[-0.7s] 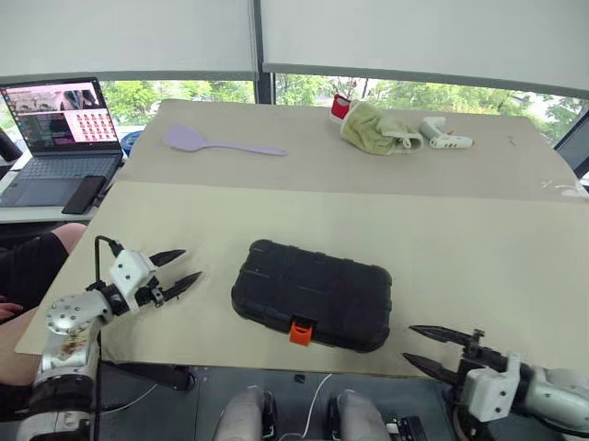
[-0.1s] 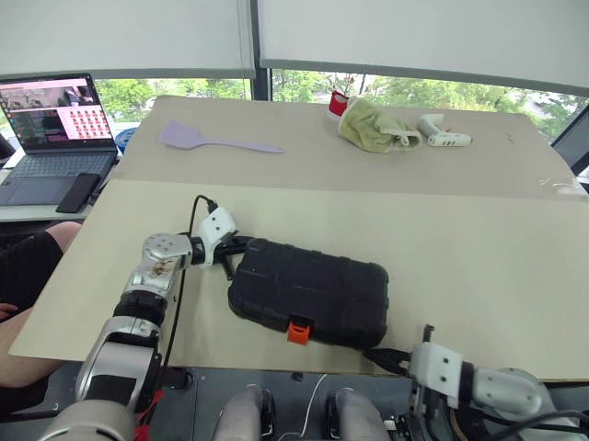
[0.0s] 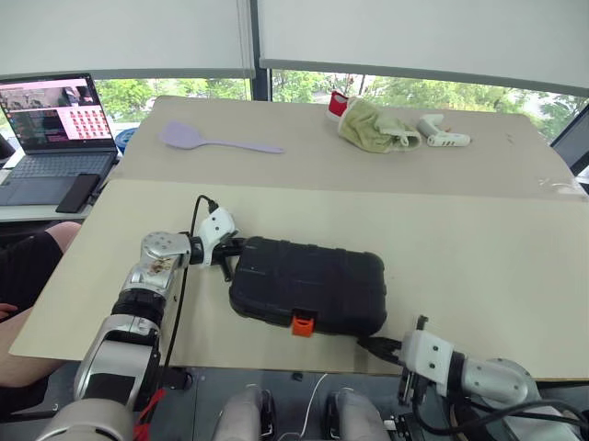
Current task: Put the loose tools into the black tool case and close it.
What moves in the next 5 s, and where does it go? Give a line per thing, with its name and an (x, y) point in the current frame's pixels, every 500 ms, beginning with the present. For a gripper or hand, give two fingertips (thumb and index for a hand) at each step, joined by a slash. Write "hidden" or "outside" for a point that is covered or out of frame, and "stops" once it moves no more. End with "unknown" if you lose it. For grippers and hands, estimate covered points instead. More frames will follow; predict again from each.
black tool case with orange latch: (307, 286) (323, 277) (334, 272) (333, 273) (331, 272) (329, 271) (328, 272) (327, 273) (324, 271) stops
left gripper: (260, 242)/(258, 247) (287, 228)/(285, 233) (319, 237)/(318, 241) (342, 261)/(341, 265) (340, 260)/(339, 264) (339, 260)/(338, 264) (338, 262)/(337, 266) (337, 263)/(336, 266) (336, 263)/(335, 266) (336, 265)/(335, 267) (321, 259)/(322, 267)
right gripper: (357, 340)/(357, 343) (378, 324)/(378, 327) (373, 315)/(373, 318) (346, 314)/(346, 317) (348, 311)/(348, 313) (350, 308)/(350, 311) (348, 306)/(348, 308) (345, 306)/(345, 309) (346, 301)/(346, 304) (347, 286)/(347, 289) (362, 280)/(362, 283)
hand on the right: (2, 303)/(17, 307) (4, 296)/(21, 304) (8, 294)/(27, 303) (13, 298)/(30, 307) (11, 300)/(29, 310) (11, 302)/(29, 311) (9, 304)/(27, 315) (8, 304)/(27, 315) (13, 244)/(28, 252) (23, 184)/(35, 187) (19, 208)/(29, 211)

